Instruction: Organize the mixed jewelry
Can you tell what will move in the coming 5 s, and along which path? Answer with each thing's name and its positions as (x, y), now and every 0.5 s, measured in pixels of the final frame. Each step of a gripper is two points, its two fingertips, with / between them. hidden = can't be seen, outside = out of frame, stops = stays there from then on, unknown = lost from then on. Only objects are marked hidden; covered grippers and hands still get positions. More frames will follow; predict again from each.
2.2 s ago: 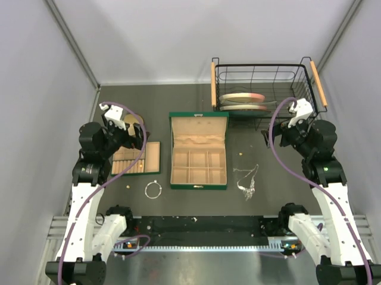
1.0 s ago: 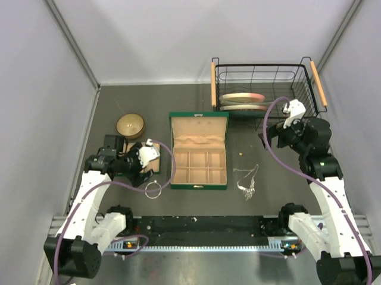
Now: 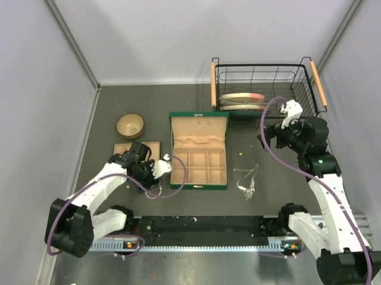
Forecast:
silver bracelet: (153, 190) (153, 190) (151, 193) (154, 176) (180, 160) (190, 163) (194, 169) (198, 176) stops
robot's left gripper: (145, 179)/(148, 190) (147, 179)/(150, 189) (150, 187)/(150, 187) (150, 173)/(150, 173) (178, 150)/(178, 150) (198, 162)/(198, 162) (197, 167)/(197, 167) (198, 172)/(198, 172) (197, 170)/(199, 176) (199, 152)/(202, 164) (178, 137)/(185, 150)
robot's right gripper: (258, 135)/(279, 126) (258, 135)/(279, 126) (258, 136)/(278, 127) (258, 136)/(279, 127) (258, 136)/(279, 127) (258, 136)/(279, 127) (258, 136)/(279, 127) (258, 136)/(279, 127) (258, 137)/(278, 127) (261, 149)/(279, 136) (258, 159)/(271, 146)

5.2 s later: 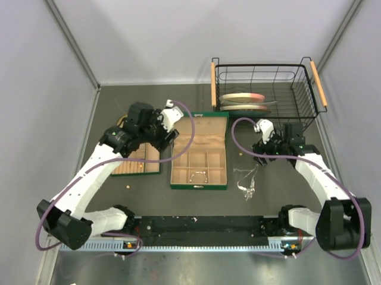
robot's left gripper: (163, 130)/(172, 142) (144, 133)/(156, 142) (144, 135)/(155, 143) (143, 135)/(154, 143) (143, 135)/(153, 143) (142, 135)/(153, 143) (142, 135)/(153, 143) (141, 135)/(152, 143) (140, 135)/(151, 143) (132, 135)/(144, 141) (113, 143)/(125, 147)
robot's right gripper: (254, 158)/(266, 146) (248, 156)/(257, 143) (243, 157)/(249, 147) (242, 155)/(247, 146) (241, 156)/(244, 149) (241, 155)/(243, 150) (241, 154)/(241, 152) (241, 154)/(242, 153) (245, 154)/(245, 153) (235, 149)/(235, 148) (204, 148)/(204, 147)

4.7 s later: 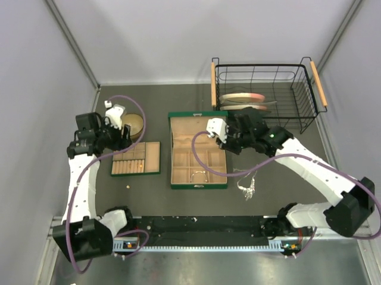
robot's left gripper: (119, 137)/(132, 142) (108, 145)/(121, 148) (96, 148)/(109, 149) (85, 147)/(98, 145) (83, 145)/(96, 143) (83, 143)/(96, 142) (85, 142)/(98, 141) (98, 139)/(108, 142) (121, 164)/(127, 174) (128, 178)/(131, 190) (127, 181)/(129, 191)
robot's right gripper: (220, 147)/(221, 146) (185, 155)/(185, 154) (163, 174)/(163, 173) (154, 183)/(154, 182) (154, 188)/(154, 187) (155, 189)/(155, 188) (155, 190)/(155, 184) (154, 180)/(154, 172) (182, 149)/(184, 142) (206, 153)/(209, 146) (207, 156)/(211, 149)

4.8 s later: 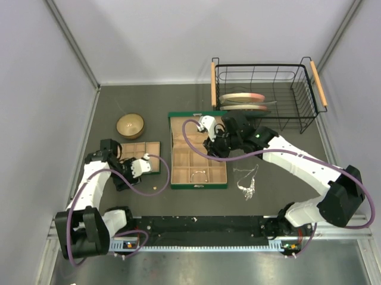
robot's left gripper: (127, 177)/(130, 188) (128, 181)/(128, 192) (128, 180)/(128, 189) (128, 181)/(128, 187) (128, 184)/(128, 186) (130, 180)/(130, 181) (130, 153)/(130, 153) (131, 151)/(132, 152) (130, 146)/(130, 147) stops

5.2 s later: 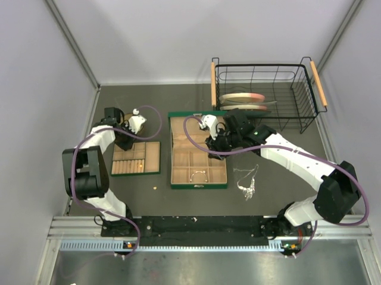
robot's left gripper: (128, 146)/(131, 148) (127, 143)/(132, 147) (144, 172)/(147, 178) (154, 184)/(154, 191) (156, 183)/(157, 190) (155, 185)/(156, 191) (156, 188)/(156, 188) (153, 170)/(153, 170) (133, 157)/(134, 157) (128, 156)/(128, 156) (128, 155)/(129, 155)
robot's right gripper: (209, 156)/(212, 150) (209, 156)/(212, 151) (210, 156)/(213, 151) (211, 155)/(214, 148) (213, 152)/(217, 145) stops

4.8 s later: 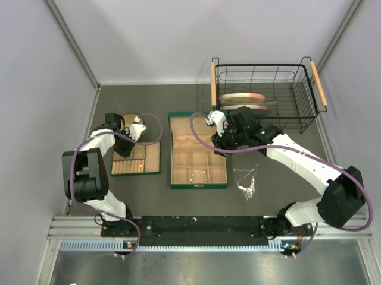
silver necklace: (247, 183) (247, 183) (247, 183) (247, 183) (247, 183) (247, 183) (247, 183) (247, 183) (247, 183) (249, 183) (251, 174)
robot's left gripper: (128, 155)/(129, 155) (127, 154)/(130, 156) (124, 150)/(128, 153) (129, 150)/(133, 153) (141, 152)/(145, 157) (152, 154)/(156, 159) (153, 153)/(157, 157) (152, 153)/(156, 157) (151, 154)/(155, 158) (151, 155)/(154, 159) (155, 153)/(158, 156)
robot's right gripper: (215, 152)/(219, 145) (215, 152)/(219, 145) (215, 152)/(219, 145) (224, 154)/(229, 146) (248, 172)/(253, 162) (256, 181)/(261, 170) (251, 184)/(257, 175) (251, 183)/(257, 176) (253, 179)/(257, 175) (256, 175)/(257, 175) (257, 163)/(257, 163)

